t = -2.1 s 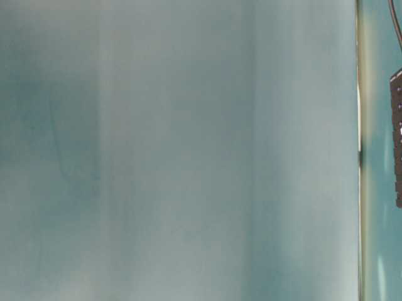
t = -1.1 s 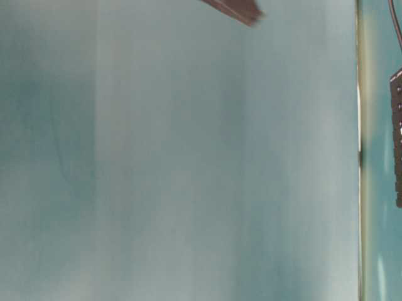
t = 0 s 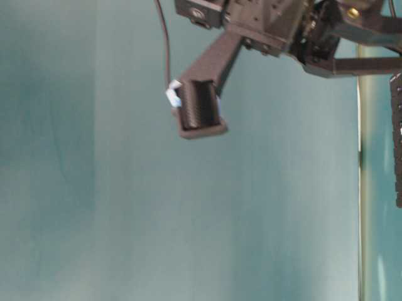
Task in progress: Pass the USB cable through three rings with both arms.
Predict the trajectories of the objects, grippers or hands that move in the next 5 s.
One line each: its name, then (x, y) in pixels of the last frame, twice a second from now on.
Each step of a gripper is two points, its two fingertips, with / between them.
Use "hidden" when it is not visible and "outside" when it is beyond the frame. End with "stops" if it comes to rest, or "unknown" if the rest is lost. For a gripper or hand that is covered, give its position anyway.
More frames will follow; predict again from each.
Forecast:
black USB cable: hidden hidden hidden hidden hidden (342, 67) (256, 43) hidden hidden hidden hidden
right gripper: outside outside outside outside outside (347, 87)/(350, 77) (262, 43)/(265, 36) outside outside outside outside

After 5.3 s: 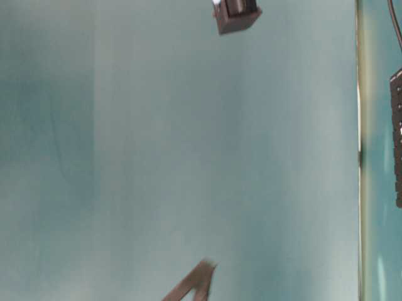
black USB cable: hidden hidden hidden hidden hidden hidden hidden hidden hidden (372, 36) (359, 31)
left gripper: (205, 260)/(215, 265) (265, 169)/(274, 174) (299, 117)/(308, 122) outside outside outside outside outside outside (361, 62)/(368, 66) (336, 61)/(345, 66)

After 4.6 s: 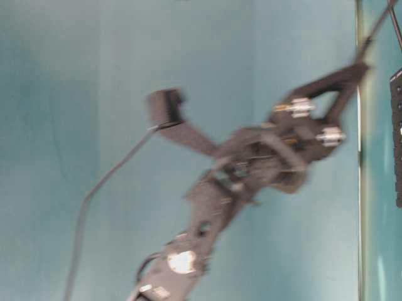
black USB cable: (372, 36) (357, 30) (358, 31) (358, 31) (361, 36) (383, 55) hidden hidden hidden hidden hidden
right gripper: outside (340, 58)/(369, 48) (345, 60)/(363, 52) (348, 61)/(360, 55) (354, 63)/(365, 55) (390, 63)/(399, 55) outside outside outside outside outside
left gripper: (361, 62)/(368, 66) (331, 61)/(340, 66) (331, 60)/(340, 66) (331, 60)/(341, 66) (326, 62)/(334, 68) (269, 152)/(276, 159) (237, 203)/(247, 209) (233, 212)/(241, 218) (242, 218)/(251, 224) (297, 206)/(311, 214) outside

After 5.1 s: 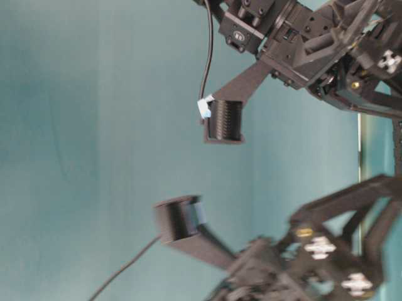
left gripper: outside outside outside outside outside outside outside outside (357, 215)/(367, 224) (354, 213)/(364, 222) (351, 209)/(361, 218)

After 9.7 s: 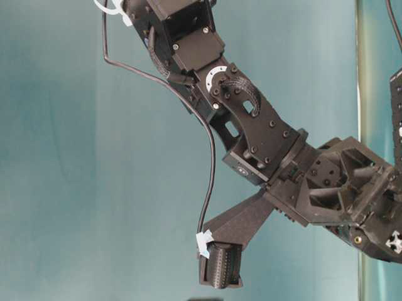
right gripper: outside outside outside outside outside outside outside (381, 140)/(389, 134) (341, 99)/(367, 93) (323, 69)/(350, 58) (313, 42)/(335, 28)

